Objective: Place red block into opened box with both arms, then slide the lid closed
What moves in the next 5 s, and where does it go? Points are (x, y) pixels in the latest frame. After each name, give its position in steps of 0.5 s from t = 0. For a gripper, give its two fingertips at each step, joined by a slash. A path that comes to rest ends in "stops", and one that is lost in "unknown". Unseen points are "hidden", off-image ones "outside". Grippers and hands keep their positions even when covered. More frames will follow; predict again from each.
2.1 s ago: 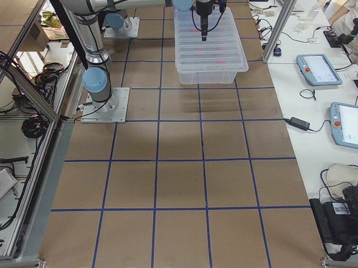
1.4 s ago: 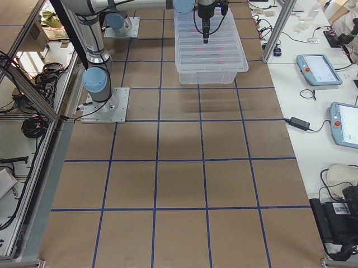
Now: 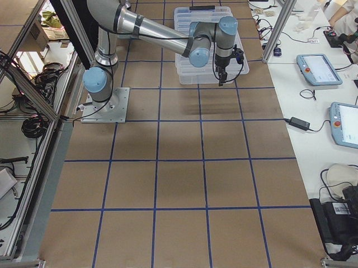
clear plastic box lid: (210, 42) (211, 48) (211, 54) (211, 57) stops
robot's left gripper: outside outside (194, 2)/(197, 7) (194, 9)/(197, 14) (192, 13)/(195, 18) (193, 15)/(194, 17) (201, 0)/(202, 2) outside (206, 1)/(206, 3) (200, 18)/(200, 20) (197, 26)/(197, 28)
robot's right gripper: (217, 74)/(220, 85) (219, 81)/(222, 93) (219, 87)/(223, 100) (219, 91)/(223, 104) (219, 92)/(222, 105) (220, 91)/(223, 104) (217, 70)/(220, 83) (207, 42)/(208, 54) (202, 31)/(201, 43) stops

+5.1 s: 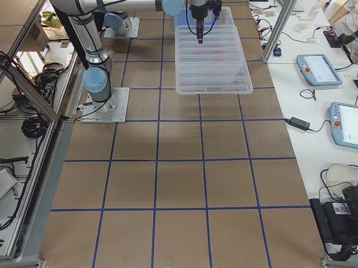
clear plastic box lid: (211, 60) (211, 60) (211, 60) (211, 60) (211, 60) (211, 60) (211, 59) (211, 57) (211, 54) (210, 51) (209, 42)
robot's left gripper: (196, 27)/(196, 29) (196, 31)/(196, 33) (195, 33)/(195, 35) (195, 31)/(195, 35) (197, 21)/(198, 28) (201, 0)/(202, 7) outside outside outside stops
robot's right gripper: (201, 31)/(201, 43) (201, 31)/(201, 43) (201, 32)/(200, 43) (201, 32)/(200, 43) (204, 38)/(204, 49) (208, 65)/(211, 78) (212, 90)/(216, 104) (210, 101)/(214, 115) (210, 95)/(213, 109) (210, 86)/(213, 100) (210, 74)/(212, 87)

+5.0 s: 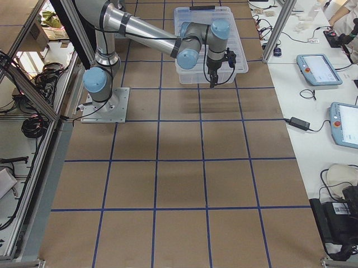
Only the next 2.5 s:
robot's right gripper: (210, 75)/(212, 87) (209, 69)/(211, 81) (209, 68)/(211, 80) (209, 65)/(212, 77) (208, 53)/(210, 65) (199, 37)/(200, 49)

